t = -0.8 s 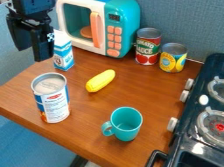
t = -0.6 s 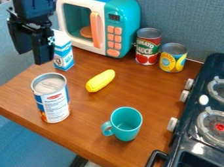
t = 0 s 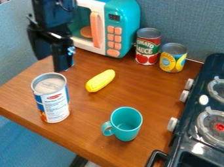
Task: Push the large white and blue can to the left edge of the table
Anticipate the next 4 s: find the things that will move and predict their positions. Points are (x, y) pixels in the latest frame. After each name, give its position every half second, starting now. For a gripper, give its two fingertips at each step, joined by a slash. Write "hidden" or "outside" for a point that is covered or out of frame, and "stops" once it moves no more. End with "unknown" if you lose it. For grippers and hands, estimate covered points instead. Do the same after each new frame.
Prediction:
large white and blue can: (51, 98) (51, 98) (51, 98) (50, 97) (45, 95) (33, 89) (18, 83) (14, 82) (14, 82)
black robot gripper: (44, 58)/(63, 70) (64, 73)/(83, 87) (66, 86)/(86, 100) (65, 98)/(84, 112) (58, 99)/(78, 113) (45, 91)/(63, 104) (29, 81)/(46, 93) (30, 71)/(48, 82) (36, 62)/(55, 72)

